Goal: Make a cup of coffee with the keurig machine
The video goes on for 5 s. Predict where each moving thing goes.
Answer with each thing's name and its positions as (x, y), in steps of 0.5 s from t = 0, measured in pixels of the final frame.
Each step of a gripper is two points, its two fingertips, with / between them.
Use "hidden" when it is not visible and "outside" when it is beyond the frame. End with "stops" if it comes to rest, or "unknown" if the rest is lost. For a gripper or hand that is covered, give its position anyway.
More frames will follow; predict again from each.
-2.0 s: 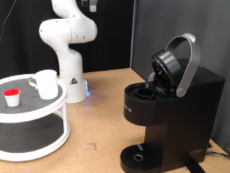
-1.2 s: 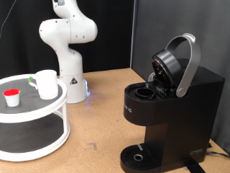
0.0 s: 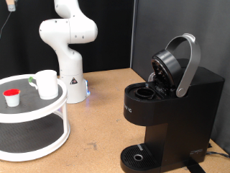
white robot gripper: (12, 10)/(15, 7) (10, 17)/(13, 13) (11, 47)/(15, 39) (12, 57)/(16, 48) (13, 75)/(17, 64) (12, 86)/(15, 75) (12, 89)/(15, 77) (13, 93)/(16, 81) (14, 97)/(16, 85) (13, 98)/(16, 86) (12, 98)/(14, 90)

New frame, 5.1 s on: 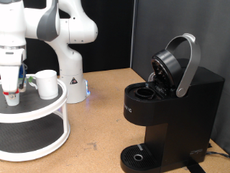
white coffee pod with red top: (12, 97) (11, 96) (15, 88) (29, 80) (52, 73) (66, 66) (82, 60) (93, 57) (117, 52) (124, 56) (131, 61)
white robot gripper: (12, 98)/(13, 91) (12, 97)/(13, 90) (15, 87)/(16, 81) (29, 77)/(29, 72) (51, 70)/(50, 65) (65, 63)/(63, 59) (82, 57)/(79, 53) (92, 54)/(89, 50) (118, 48)/(114, 45) (126, 53)/(120, 50) (134, 57)/(127, 54)

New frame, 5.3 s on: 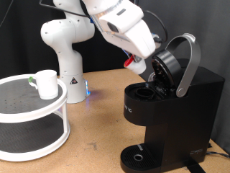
white coffee pod with red top: (135, 64) (138, 75) (140, 84) (142, 87) stops
white robot gripper: (138, 60)/(132, 57) (140, 71)/(134, 68) (143, 81)/(137, 77) (145, 85)/(139, 81) (146, 85)/(140, 81) (148, 88)/(138, 81) (151, 91)/(135, 80) (155, 90)/(135, 78) (154, 82)/(133, 70) (152, 78)/(130, 66) (149, 81)/(128, 67)

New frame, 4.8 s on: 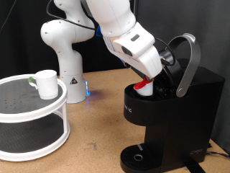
white robot gripper: (150, 79)/(128, 66) (149, 82)/(128, 68) (149, 85)/(128, 70) (150, 86)/(129, 72) (151, 87)/(129, 73) (150, 87)/(129, 73) (151, 87)/(129, 73) (152, 88)/(131, 74) (152, 86)/(131, 73) (149, 77)/(128, 66) (141, 63)/(122, 55)

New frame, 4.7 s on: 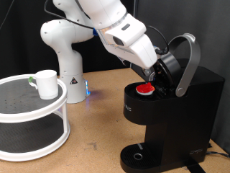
white robot gripper: (148, 74)/(127, 64) (136, 56)/(118, 50) (123, 39)/(109, 35) (125, 26)/(111, 25) (148, 22)/(128, 22) (169, 13)/(149, 12) (191, 7)/(170, 6) (214, 13)/(191, 11) (215, 21)/(199, 20) (205, 31)/(198, 30) (196, 35)/(192, 34)

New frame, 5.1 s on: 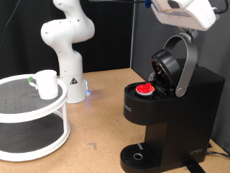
black Keurig lid with silver handle: (174, 65) (168, 67) (163, 69) (159, 73) (157, 77) (155, 81) (154, 83) (154, 86) stops
white robot gripper: (195, 35)/(190, 34) (179, 37)/(175, 36) (164, 39)/(160, 38) (152, 46)/(149, 45) (143, 54)/(139, 54) (135, 64)/(132, 63) (132, 75)/(129, 73) (129, 84)/(126, 82) (129, 89)/(126, 86) (134, 83)/(130, 81) (142, 60)/(139, 59)

